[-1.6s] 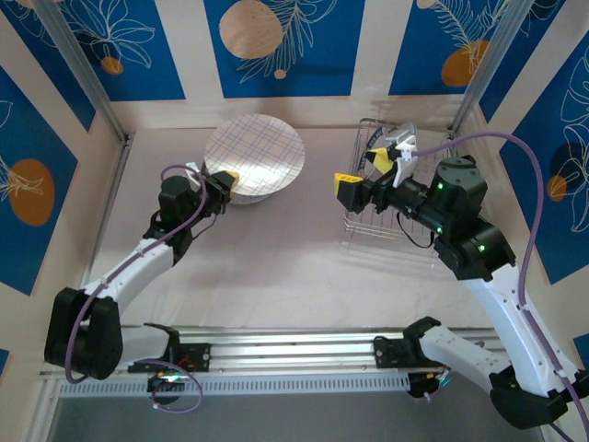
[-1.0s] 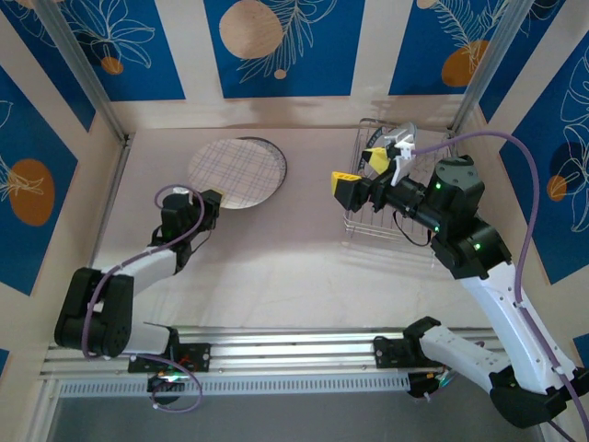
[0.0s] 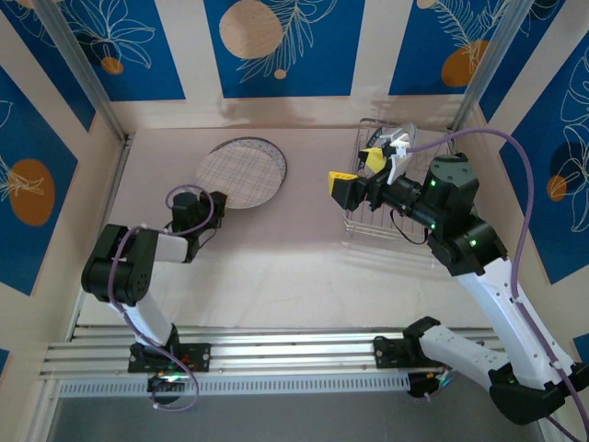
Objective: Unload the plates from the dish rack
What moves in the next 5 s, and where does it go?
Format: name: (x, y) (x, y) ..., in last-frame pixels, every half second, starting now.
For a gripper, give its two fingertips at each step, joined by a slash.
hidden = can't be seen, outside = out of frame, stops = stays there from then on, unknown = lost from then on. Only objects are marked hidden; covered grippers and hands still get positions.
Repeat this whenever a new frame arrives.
robot's left gripper: (225, 196)/(226, 195) (230, 190)/(230, 189) (230, 188)/(230, 187) (230, 187)/(230, 185) (228, 192)/(231, 180) (227, 193)/(232, 179) (226, 201)/(234, 186) (226, 199)/(235, 184) (223, 200)/(235, 182) (226, 179)/(240, 158) (260, 170)/(281, 161)
robot's right gripper: (331, 174)/(359, 154) (331, 174)/(359, 154) (331, 174)/(360, 154) (331, 174)/(360, 155) (331, 174)/(360, 155) (331, 174)/(360, 155) (331, 174)/(360, 155) (331, 174)/(361, 155) (342, 168)/(374, 157) (399, 136)/(427, 145) (410, 144)/(431, 153)

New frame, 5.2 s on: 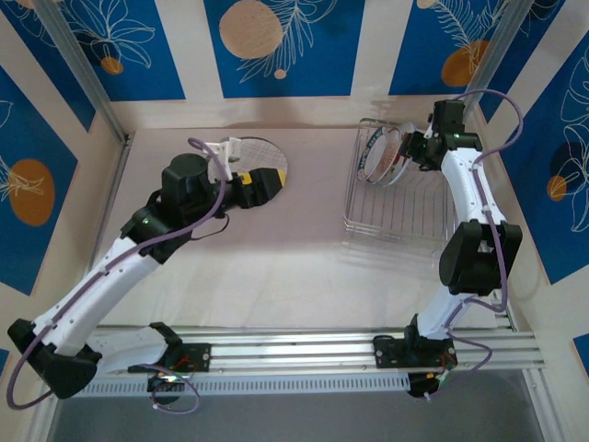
white watermelon print plate: (397, 155) (397, 155) (397, 155) (397, 155) (397, 155) (398, 154) (402, 152) (412, 147) (428, 140) (426, 149) (386, 165)
robot's left gripper: (262, 177)/(283, 175) (253, 177)/(273, 179) (254, 179)/(274, 181) (252, 178)/(272, 181) (250, 180)/(270, 183) (249, 180)/(270, 183) (250, 176)/(271, 179) (260, 170)/(280, 174) (268, 167)/(287, 170) (289, 182)/(306, 176) (314, 196)/(325, 182)
robot's right gripper: (408, 149)/(424, 156) (409, 146)/(421, 151) (405, 145)/(414, 148) (407, 144)/(413, 146) (409, 144)/(413, 145) (410, 140)/(413, 140) (414, 139)/(418, 139) (436, 125)/(440, 125) (450, 128)/(454, 129) (453, 142)/(457, 143) (414, 163)/(418, 165)

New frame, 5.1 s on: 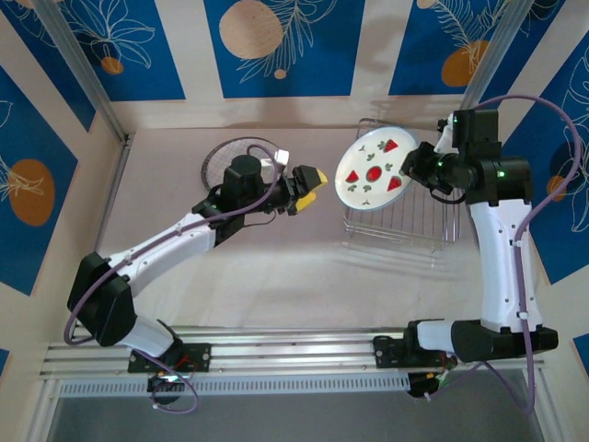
white watermelon print plate: (376, 168) (353, 166) (339, 172) (324, 178) (292, 207) (272, 231) (271, 239) (275, 241) (278, 241) stops
robot's left gripper: (316, 196)/(326, 181) (321, 192)/(328, 181) (324, 186)/(324, 184) (309, 195)/(310, 193) (266, 216)/(266, 214) (252, 251)/(253, 249) (255, 251)/(256, 249) (258, 255)/(259, 253) (262, 253)/(263, 251) (261, 255)/(266, 248) (257, 258)/(267, 248)
robot's right gripper: (408, 165)/(411, 166) (386, 164)/(389, 166) (378, 168)/(380, 170) (368, 164)/(383, 176) (347, 181)/(366, 178) (333, 206)/(350, 192) (330, 217)/(347, 200) (330, 216)/(347, 200) (329, 216)/(346, 200) (329, 216)/(346, 200) (332, 215)/(351, 200)

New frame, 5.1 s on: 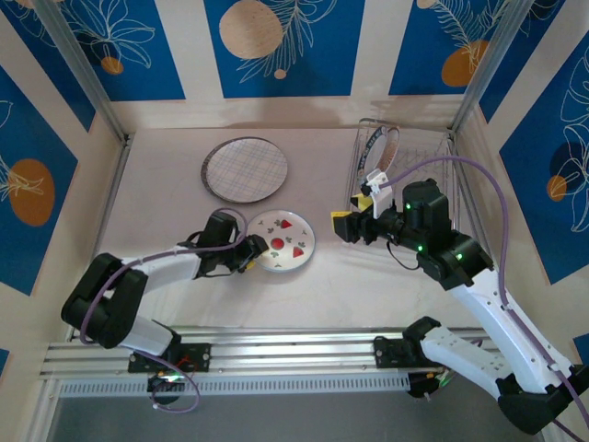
orange sunburst plate: (383, 156) (383, 156) (383, 156) (383, 156) (383, 156) (383, 156) (383, 156) (384, 156) (388, 151) (400, 142) (402, 144)
robot's left gripper: (257, 259)/(267, 249) (255, 263)/(267, 253) (245, 261)/(265, 248) (232, 232)/(255, 220) (219, 177)/(242, 177) (217, 173)/(240, 177) (217, 174)/(240, 179) (217, 174)/(240, 179) (216, 174)/(239, 179) (219, 169)/(241, 175) (235, 164)/(254, 167)
robot's right gripper: (333, 214)/(352, 200) (336, 212)/(356, 198) (348, 191)/(372, 182) (397, 149)/(418, 155) (394, 144)/(406, 148) (393, 149)/(400, 152) (394, 150)/(398, 151) (396, 150)/(398, 150) (398, 143)/(401, 143) (411, 135)/(414, 135) (433, 129)/(435, 130)

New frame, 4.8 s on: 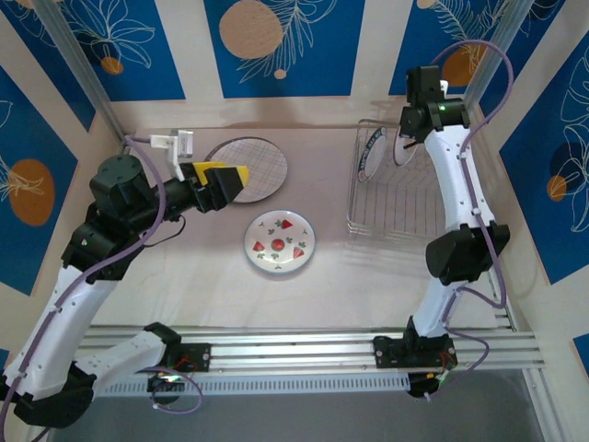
orange sunburst plate: (408, 137) (394, 154) (381, 171) (367, 185) (354, 187) (340, 190) (326, 200) (311, 213) (297, 225) (288, 233) (281, 239)
robot's left gripper: (227, 166)/(247, 170) (253, 171)/(271, 170) (286, 192)/(302, 186) (306, 211)/(319, 201) (317, 207)/(325, 198) (320, 204)/(321, 202) (317, 208)/(317, 207) (303, 206)/(303, 205) (281, 230)/(281, 229) (266, 246)/(267, 245) (267, 249)/(268, 248)
robot's right gripper: (424, 127)/(426, 127) (440, 142)/(443, 143) (423, 177)/(426, 178) (390, 185)/(392, 187) (369, 189)/(371, 190) (364, 194)/(365, 195) (360, 192)/(368, 201) (368, 193)/(379, 198) (354, 226)/(367, 214) (349, 238)/(363, 221) (346, 237)/(360, 220)

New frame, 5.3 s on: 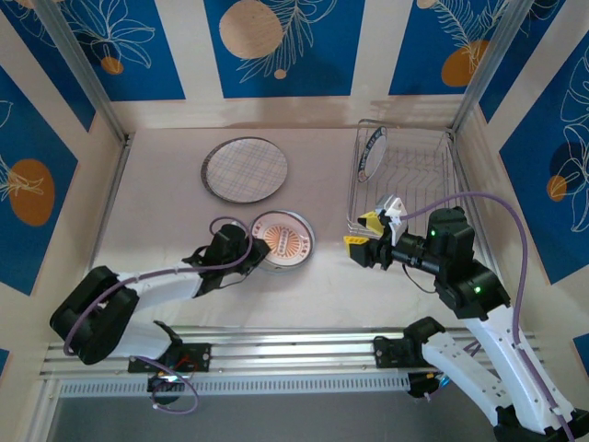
robot's left gripper: (267, 248)/(268, 247) (266, 248)/(267, 247) (266, 248)/(269, 245) (262, 253)/(272, 243) (259, 255)/(272, 246) (256, 257)/(271, 248) (248, 250)/(269, 240) (244, 208)/(269, 199) (222, 181)/(247, 183) (211, 186)/(237, 189) (211, 187)/(237, 190)
robot's right gripper: (344, 237)/(358, 220) (344, 237)/(358, 219) (343, 237)/(357, 219) (343, 236)/(357, 218) (343, 235)/(358, 218) (343, 235)/(358, 217) (356, 197)/(376, 188) (381, 142)/(400, 147) (376, 144)/(388, 147) (378, 148)/(384, 150) (383, 149)/(385, 149)

